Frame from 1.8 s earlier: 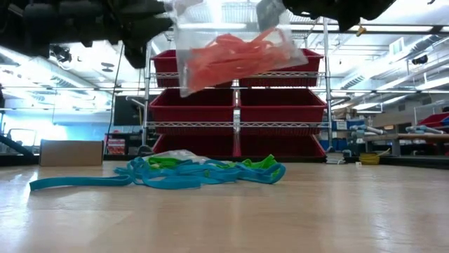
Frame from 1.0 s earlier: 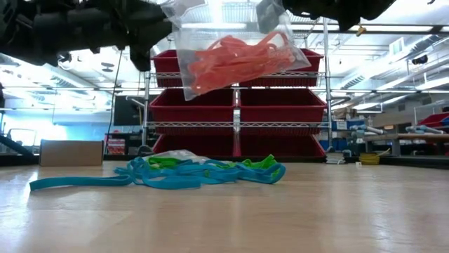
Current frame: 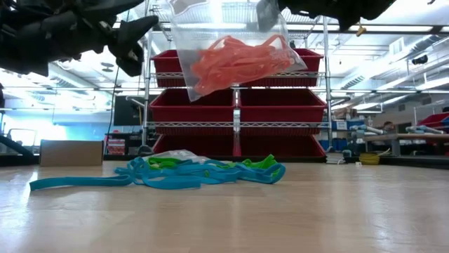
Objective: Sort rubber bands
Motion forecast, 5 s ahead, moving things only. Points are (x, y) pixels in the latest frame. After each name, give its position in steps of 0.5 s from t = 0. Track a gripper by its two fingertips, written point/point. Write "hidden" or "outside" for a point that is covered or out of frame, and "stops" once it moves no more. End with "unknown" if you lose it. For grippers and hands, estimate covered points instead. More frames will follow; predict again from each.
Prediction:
clear zipper bag of orange rubber bands: (232, 39) (232, 39) (234, 42) (235, 44) (237, 45) (239, 46) (240, 46) (217, 47) (181, 49) (179, 45) (179, 33)
robot's left gripper: (157, 17)/outside (170, 22)/(158, 1) (180, 36)/(170, 17) (178, 28)/(168, 7) (179, 24)/(174, 11) (188, 25)/(186, 19) (187, 20)/(187, 19) (177, 27)/(177, 27) outside outside outside

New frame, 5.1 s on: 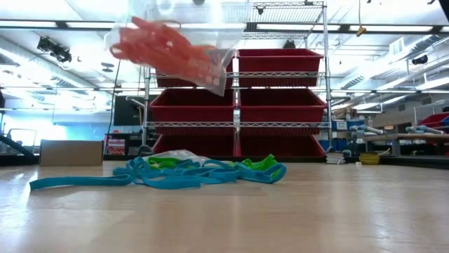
clear zipper bag of orange rubber bands: (179, 31) (179, 30) (179, 19) (177, 16) (174, 20) (169, 25) (165, 24) (164, 28) (158, 32) (149, 35) (137, 38)
robot's right gripper: outside outside outside outside outside outside outside outside outside (223, 1)/(222, 1) (240, 6)/(239, 7)

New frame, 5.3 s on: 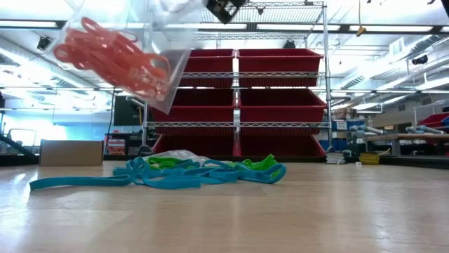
clear zipper bag of orange rubber bands: (128, 39) (130, 53) (135, 53) (151, 53) (157, 58) (169, 59) (167, 57) (161, 59) (155, 58) (166, 53) (168, 51)
robot's right gripper: outside outside/(219, 11) outside outside outside outside outside outside/(163, 6) outside/(163, 1) outside outside/(157, 1)

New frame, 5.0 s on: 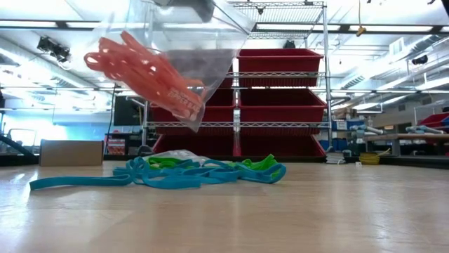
clear zipper bag of orange rubber bands: (168, 51) (169, 53) (167, 55) (161, 58) (154, 63) (149, 66) (148, 65) (147, 63) (146, 61) (145, 59) (143, 58)
robot's right gripper: outside/(157, 1) outside outside (165, 5)/(165, 5) (189, 28)/(189, 28) (213, 44)/(213, 44) (228, 54)/(228, 54) (209, 20)/(205, 32) outside (201, 10)/(199, 23) (207, 36)/(205, 44)

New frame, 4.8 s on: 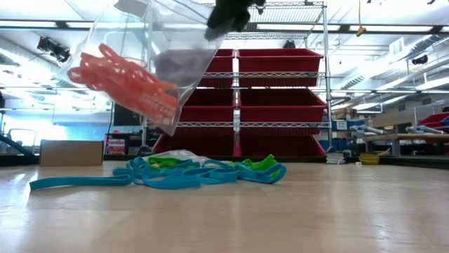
clear zipper bag of orange rubber bands: (144, 57) (142, 59) (140, 60) (175, 85) (202, 99) (206, 145) (203, 174) (204, 175) (206, 175) (208, 176) (211, 176)
robot's left gripper: outside outside outside outside outside (104, 59)/(82, 49) (97, 125)/(69, 127) (99, 122)/(66, 119) (116, 148)/(101, 115) (141, 149)/(134, 122) (79, 91)/(74, 87)
robot's right gripper: (211, 29)/(208, 38) (205, 33)/(204, 39) (207, 38)/(207, 39) (207, 35)/(207, 35) (207, 32)/(207, 33) (243, 58)/(243, 59) (315, 97)/(314, 97) (389, 102)/(375, 109) (298, 104)/(296, 136) (255, 116)/(254, 133) outside

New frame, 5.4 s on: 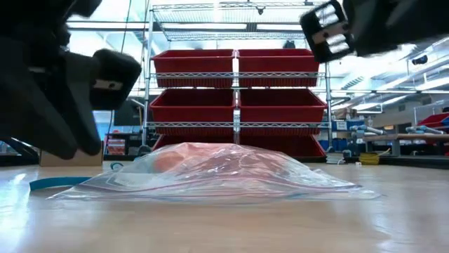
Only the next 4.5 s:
clear zipper bag of orange rubber bands: (214, 176) (216, 176) (214, 176) (214, 138) (214, 91) (217, 47) (215, 53) (210, 61) (212, 51) (210, 48)
robot's left gripper: (89, 144)/(68, 147) (138, 153)/(103, 181) (161, 147)/(136, 175) (176, 143)/(158, 166) (180, 106)/(179, 107) (181, 23)/(181, 23) (182, 27)/(182, 27) (179, 28)/(179, 28) (185, 11)/(185, 11) (183, 13)/(183, 13)
robot's right gripper: (386, 36)/(359, 45) (372, 140)/(331, 127) (328, 191)/(300, 166) (266, 141)/(250, 121) (251, 100)/(241, 85) (250, 11)/(246, 9) outside (256, 12)/(251, 16) (250, 9)/(248, 15) outside

